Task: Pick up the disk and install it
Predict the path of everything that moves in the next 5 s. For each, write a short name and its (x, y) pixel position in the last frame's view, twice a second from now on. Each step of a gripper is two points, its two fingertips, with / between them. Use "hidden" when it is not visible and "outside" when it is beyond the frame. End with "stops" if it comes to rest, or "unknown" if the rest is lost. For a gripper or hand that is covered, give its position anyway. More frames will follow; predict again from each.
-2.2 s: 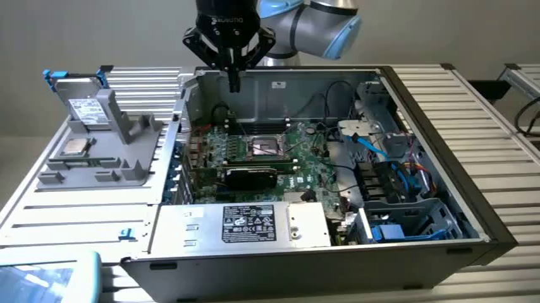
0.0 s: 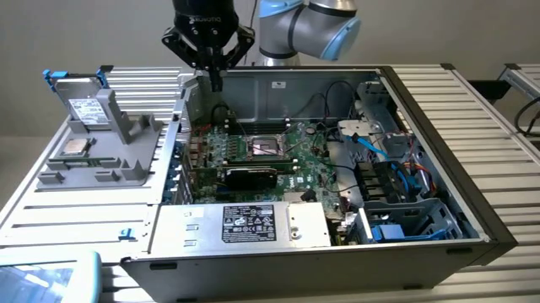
gripper: (218, 90)/(218, 90) (205, 90)/(204, 90) (191, 90)/(190, 90) (177, 91)/(176, 91) (163, 91)/(163, 91) (150, 91)/(149, 91) (147, 86)/(146, 86) (141, 82)/(140, 82) (131, 80)/(130, 80) (119, 79)/(118, 79) (109, 76)/(109, 76)

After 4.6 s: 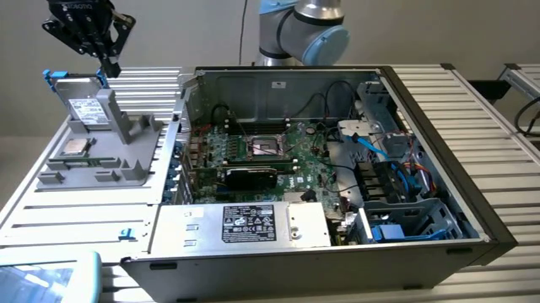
gripper: (117, 78)/(116, 78) (107, 76)/(107, 76) (99, 73)/(99, 73) (90, 71)/(90, 71) (79, 69)/(79, 69) (69, 67)/(69, 67) (64, 64)/(64, 64) (63, 60)/(63, 60) (60, 56)/(60, 56) (54, 55)/(54, 55) (54, 54)/(54, 54)

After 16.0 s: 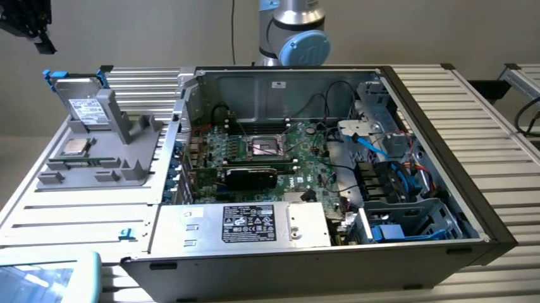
gripper: (52, 58)/(51, 58) (52, 58)/(52, 58) (53, 57)/(52, 58) (54, 57)/(51, 59) (57, 53)/(48, 61) (59, 52)/(46, 64) (61, 56)/(48, 68) (62, 60)/(50, 71) (63, 64)/(52, 75) (66, 66)/(54, 80) (68, 70)/(56, 84)

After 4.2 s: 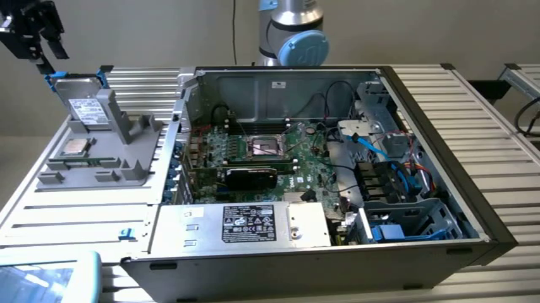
gripper: (64, 65)/(53, 77) (66, 67)/(55, 81) (68, 71)/(57, 85) (70, 75)/(59, 89) (72, 79)/(62, 93) (73, 83)/(63, 97) (76, 86)/(67, 100) (78, 88)/(68, 102) stops

